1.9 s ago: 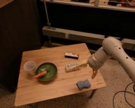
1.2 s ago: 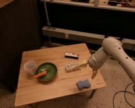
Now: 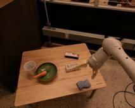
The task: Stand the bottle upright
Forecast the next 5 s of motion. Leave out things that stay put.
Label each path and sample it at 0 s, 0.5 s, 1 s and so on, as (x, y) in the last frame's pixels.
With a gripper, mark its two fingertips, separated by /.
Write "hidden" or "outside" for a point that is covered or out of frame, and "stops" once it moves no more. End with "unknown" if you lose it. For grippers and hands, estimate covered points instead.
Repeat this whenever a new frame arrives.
robot's right gripper: (91, 78)/(76, 69) (91, 77)/(77, 67) (93, 72)/(80, 62) (94, 68)/(83, 57) (94, 66)/(86, 53) (95, 64)/(89, 51) (95, 64)/(89, 51) (92, 63)/(86, 51) (89, 63)/(85, 51) (89, 66)/(85, 55) (88, 68)/(85, 56)

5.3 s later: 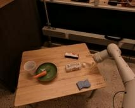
plastic bottle with white label: (75, 67) (75, 67) (75, 67) (75, 67) (75, 67) (75, 67) (75, 65) (75, 62) (77, 59) (78, 59) (78, 61)
robot's right gripper: (88, 68)/(85, 57) (86, 69)/(83, 57) (85, 69)/(82, 58) (84, 70)/(81, 59) (84, 70)/(81, 59) (82, 67)/(81, 62) (82, 64)/(82, 62) (83, 57)/(82, 55) (83, 54)/(82, 52) (84, 53)/(83, 51) (83, 55)/(81, 53)

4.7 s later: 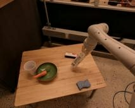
plastic bottle with white label: (78, 59) (77, 62) (75, 64) (75, 65) (74, 66) (74, 66) (74, 64) (73, 64) (74, 65) (74, 65) (73, 64)
robot's right gripper: (84, 54)/(83, 52) (82, 56)/(80, 55) (80, 58)/(78, 56) (78, 59)/(76, 58) (79, 60)/(73, 58) (82, 62)/(69, 56) (82, 62)/(69, 56) (83, 61)/(72, 52) (86, 60)/(78, 48) (87, 59)/(79, 47) (87, 59)/(78, 47)

